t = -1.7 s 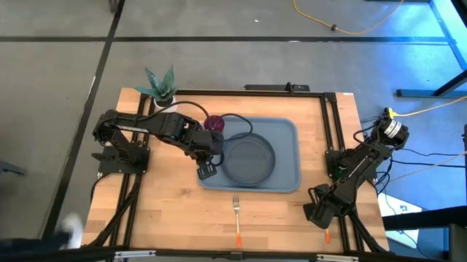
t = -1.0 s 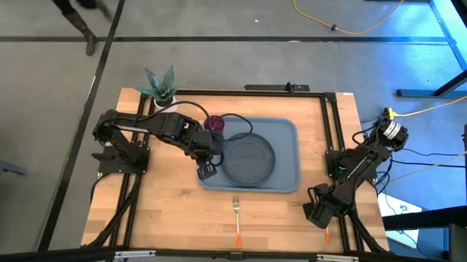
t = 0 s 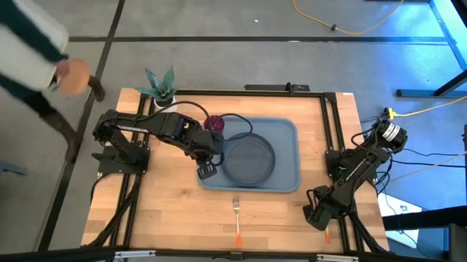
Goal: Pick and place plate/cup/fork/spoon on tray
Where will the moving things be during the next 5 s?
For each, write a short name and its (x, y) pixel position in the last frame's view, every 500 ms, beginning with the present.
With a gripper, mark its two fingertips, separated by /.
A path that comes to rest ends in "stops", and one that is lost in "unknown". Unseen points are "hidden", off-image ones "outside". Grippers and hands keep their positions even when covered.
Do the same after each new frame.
spoon with orange handle: (324, 220) (324, 220) (324, 220) (324, 220) (324, 220) (324, 219) (321, 218) (315, 215) (309, 213) (304, 211) (304, 211)
robot's right gripper: (328, 220)/(333, 219) (324, 218)/(328, 217) (326, 217)/(329, 214) (332, 220)/(334, 216) (330, 220)/(332, 216) (328, 221)/(329, 217) (323, 219)/(324, 215) (318, 216)/(319, 212) (306, 224)/(309, 222) (297, 218)/(301, 217) (288, 214)/(292, 215)

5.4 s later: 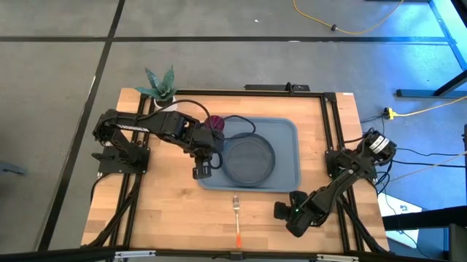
robot's right gripper: (287, 219)/(290, 220) (300, 222)/(304, 223) (313, 216)/(318, 217) (309, 217)/(313, 218) (308, 217)/(312, 218) (308, 214)/(312, 215) stops

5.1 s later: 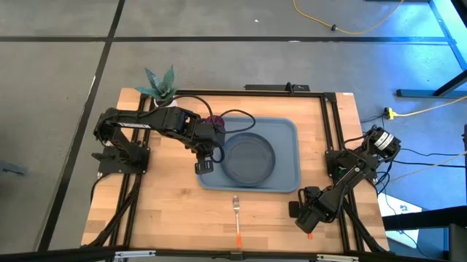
spoon with orange handle: (307, 216) (307, 216) (307, 216) (307, 216) (307, 214) (306, 213) (307, 212) (305, 203) (297, 182) (286, 163) (279, 156)
robot's right gripper: (307, 211)/(311, 211) (308, 211)/(308, 211) (308, 210)/(308, 210) (308, 211)/(308, 211) (307, 209)/(307, 209) (307, 210)/(307, 210) (306, 209)/(306, 209) (309, 202)/(309, 202) (297, 181)/(297, 181) (281, 158)/(281, 158) (278, 154)/(278, 154)

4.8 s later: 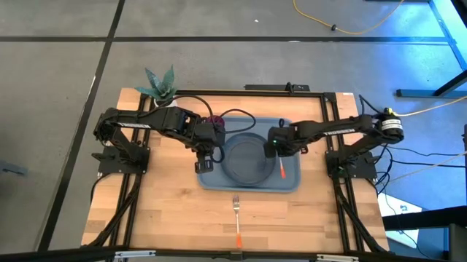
robot's right gripper: (279, 155)/(279, 155) (275, 155)/(275, 155) (277, 155)/(277, 155) (277, 152)/(278, 152) (277, 152)/(278, 152) (274, 147)/(275, 147) (274, 149)/(276, 148) (274, 148)/(276, 148) (269, 139)/(269, 139) (266, 130)/(266, 130) (266, 139)/(266, 139)

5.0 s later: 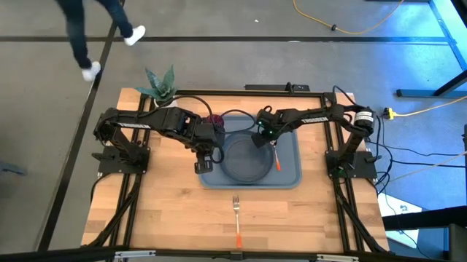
robot's left gripper: (213, 152)/(213, 152) (213, 150)/(213, 150) (211, 155)/(211, 155) (223, 187)/(223, 187) (237, 215)/(238, 216) (240, 222)/(242, 223) (240, 216)/(242, 216) (237, 219)/(239, 219) (239, 219)/(241, 220) (236, 216)/(238, 217) (236, 216)/(238, 216)
robot's right gripper: (266, 139)/(266, 139) (263, 136)/(263, 135) (274, 137)/(274, 137) (293, 146)/(293, 145) (299, 155)/(299, 155) stops

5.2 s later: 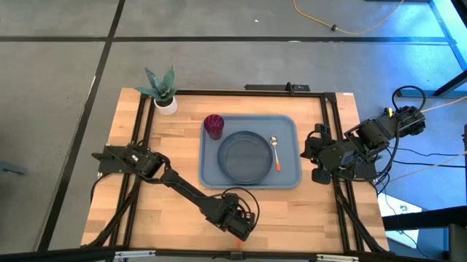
fork with orange handle: (237, 221) (237, 221) (238, 221) (239, 222) (239, 223) (240, 223) (255, 211) (265, 211) (266, 213) (265, 216) (264, 218)
robot's left gripper: (236, 216)/(238, 217) (237, 215)/(239, 216) (238, 214)/(240, 214) (236, 217)/(238, 217) (238, 219)/(240, 219) (241, 218)/(241, 218) (256, 210)/(256, 210) (266, 209)/(266, 209) (267, 211)/(267, 211) stops

